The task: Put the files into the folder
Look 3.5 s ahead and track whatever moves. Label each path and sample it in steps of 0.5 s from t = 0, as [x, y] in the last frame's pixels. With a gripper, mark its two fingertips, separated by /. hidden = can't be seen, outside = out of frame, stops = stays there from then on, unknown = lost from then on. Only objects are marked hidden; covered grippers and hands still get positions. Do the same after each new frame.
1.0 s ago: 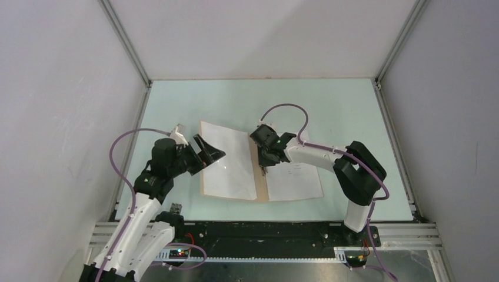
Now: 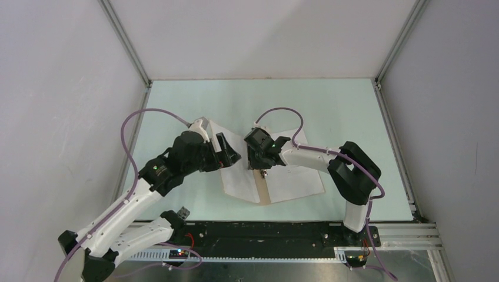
tan folder with white papers: [267, 164] [274, 163] [282, 164] stops
robot's left gripper: [220, 161]/[240, 156] [232, 148]/[253, 144] [252, 142]/[274, 140] [272, 143]/[295, 145] [287, 149]/[307, 150] [277, 156]/[295, 155] [267, 157]/[285, 154] [237, 139]/[258, 138]
robot's right gripper: [249, 167]/[257, 167] [255, 163]/[260, 164] [270, 154]/[277, 156] [304, 141]/[313, 146] [317, 147]/[329, 154] [313, 159]/[326, 165] [299, 166]/[313, 172] [302, 155]/[319, 163]

